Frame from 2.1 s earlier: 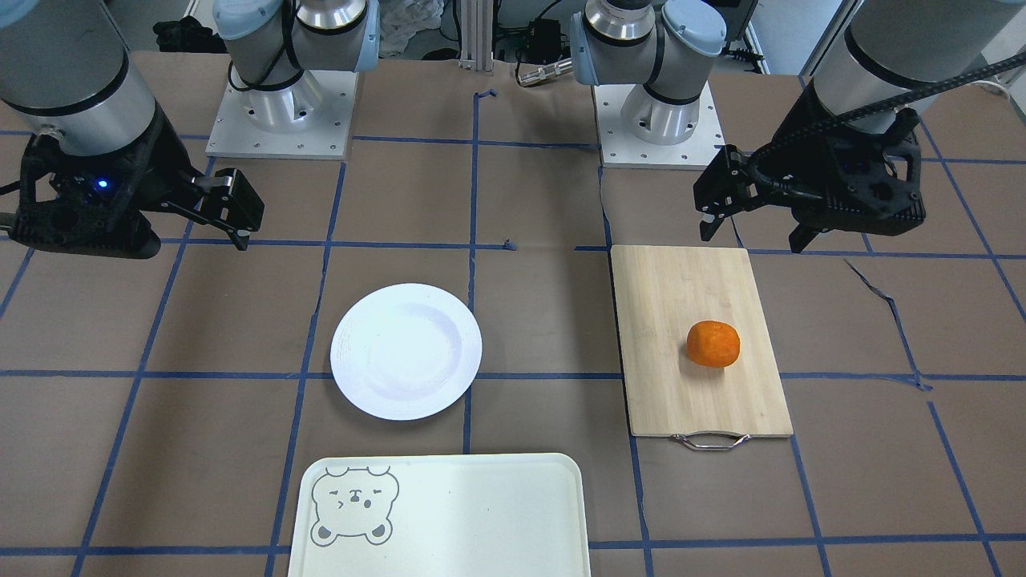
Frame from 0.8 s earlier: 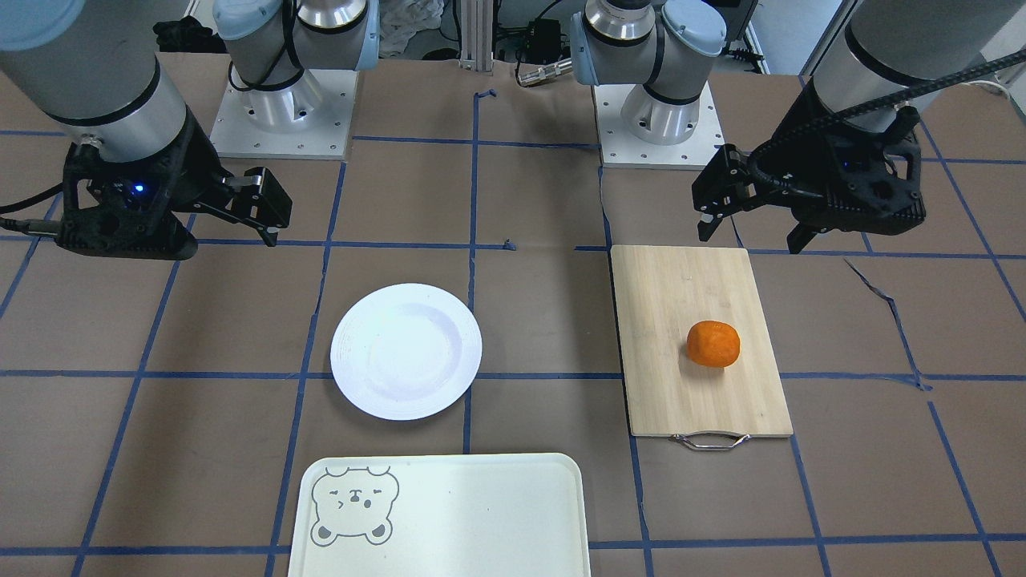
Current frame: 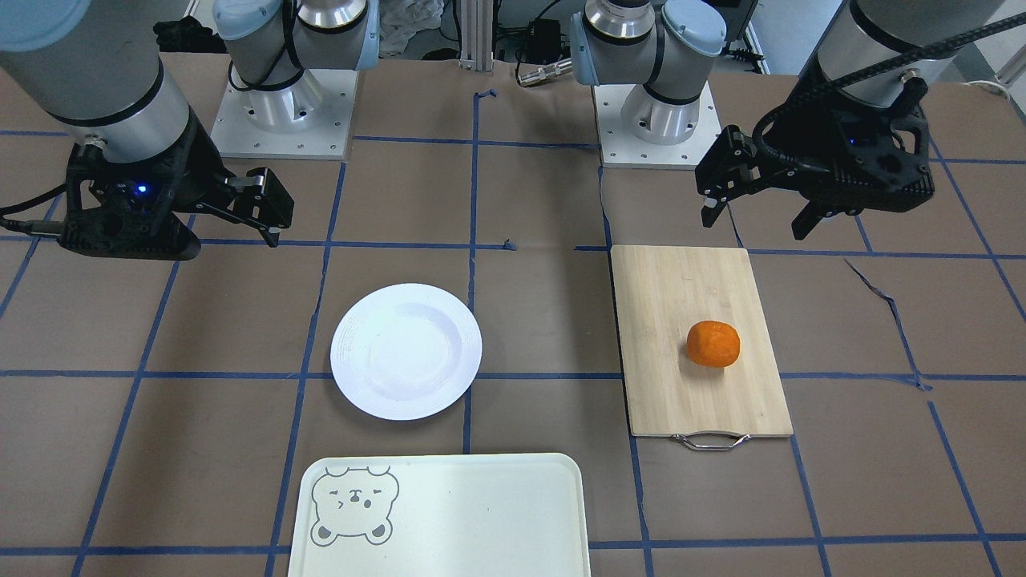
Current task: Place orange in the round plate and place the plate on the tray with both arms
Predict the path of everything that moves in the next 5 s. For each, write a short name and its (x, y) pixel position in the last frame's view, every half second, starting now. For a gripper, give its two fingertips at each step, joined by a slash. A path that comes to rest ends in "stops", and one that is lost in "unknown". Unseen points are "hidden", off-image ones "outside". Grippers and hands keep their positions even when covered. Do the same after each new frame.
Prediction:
orange: (713, 343) (713, 343) (713, 343) (713, 343) (713, 343) (713, 343) (713, 343) (713, 343) (707, 343) (655, 342) (604, 342)
robot's left gripper: (794, 229)/(710, 219) (792, 226)/(709, 216) (793, 222)/(710, 213) (791, 224)/(708, 214) (787, 267)/(711, 261) (790, 313)/(728, 314) (754, 325)/(698, 327) (748, 333)/(693, 333) (740, 340)/(691, 340) (727, 343)/(686, 343) (647, 337)/(603, 347)
robot's right gripper: (273, 239)/(185, 236) (270, 239)/(182, 236) (270, 240)/(182, 236) (272, 242)/(183, 239) (273, 242)/(185, 239) (272, 242)/(184, 239) (272, 253)/(184, 250) (272, 254)/(184, 251) (272, 256)/(183, 255) (256, 268)/(164, 267) (255, 275)/(163, 274)

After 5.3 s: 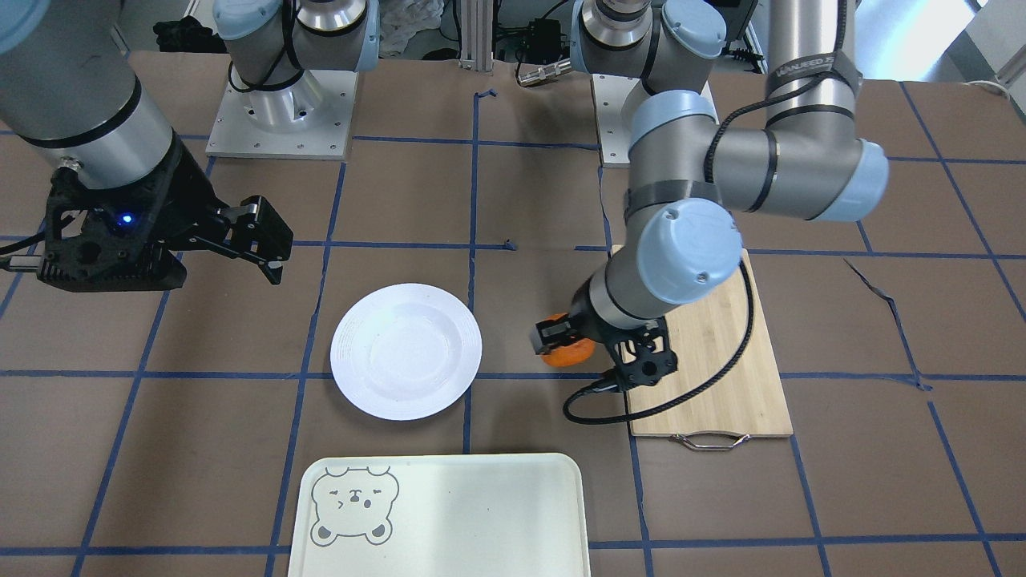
orange: (567, 341) (489, 345) (412, 349) (409, 349) (406, 349) (404, 349) (404, 349) (404, 349) (410, 348) (424, 343) (435, 354)
robot's left gripper: (552, 325)/(510, 341) (456, 333)/(416, 349) (432, 329)/(387, 345) (481, 329)/(425, 351) (600, 293)/(536, 307) (661, 195)/(588, 204) (696, 240)/(617, 249) (715, 251)/(634, 258) stops
robot's right gripper: (280, 277)/(192, 280) (285, 281)/(199, 284) (274, 302)/(186, 309) (300, 324)/(224, 333) (347, 343)/(289, 353) (363, 342)/(314, 353) (363, 346)/(320, 357) (368, 344)/(328, 354) (376, 343)/(341, 353) (383, 344)/(375, 346) (379, 348)/(376, 349)

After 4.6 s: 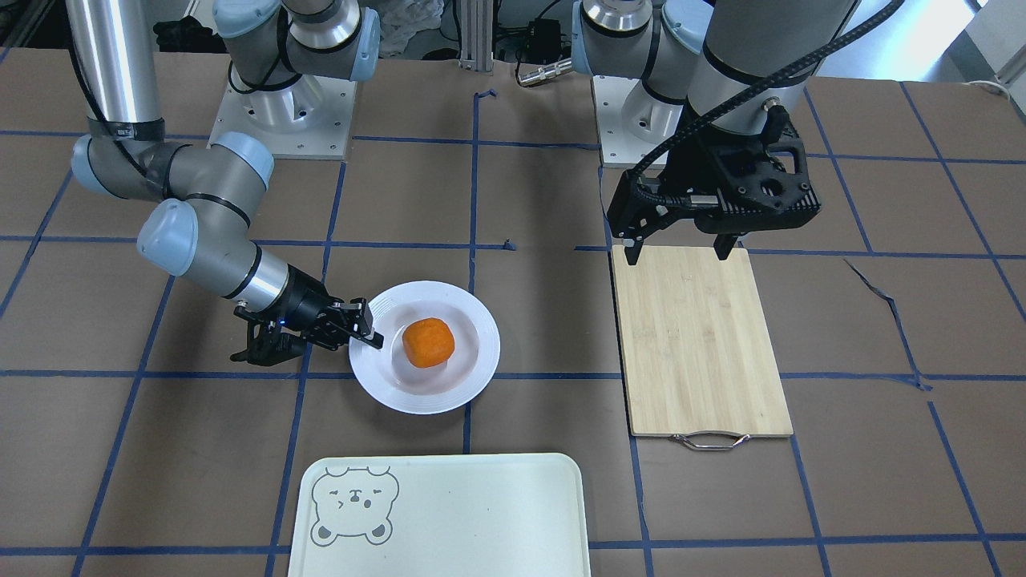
orange: (428, 341) (439, 359) (446, 374) (448, 379) (443, 421) (426, 531) (443, 552) (463, 567) (472, 575) (466, 575) (459, 575)
white round plate: (425, 346) (417, 366) (412, 380) (412, 381) (404, 413) (380, 505) (401, 529) (426, 548) (439, 560) (434, 561) (429, 562)
robot's right gripper: (382, 344)/(378, 345) (375, 355)/(372, 356) (374, 364)/(371, 365) (376, 361)/(374, 362) (364, 384)/(362, 385) (336, 492)/(334, 491) (371, 554)/(369, 554) (380, 563)/(378, 563) (384, 569)/(363, 560) (324, 573)/(276, 560) (206, 483)/(127, 471)

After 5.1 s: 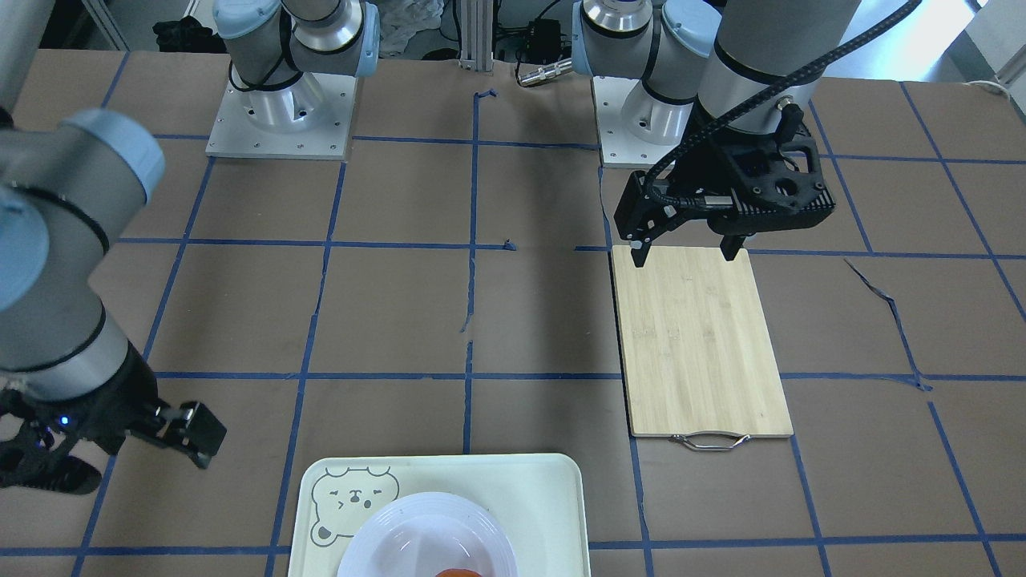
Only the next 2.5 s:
robot's right gripper: (206, 460)/(124, 448) (237, 265)/(142, 264) (236, 225)/(139, 228) (243, 255)/(151, 252) (252, 240)/(164, 237) (257, 238)/(170, 235)

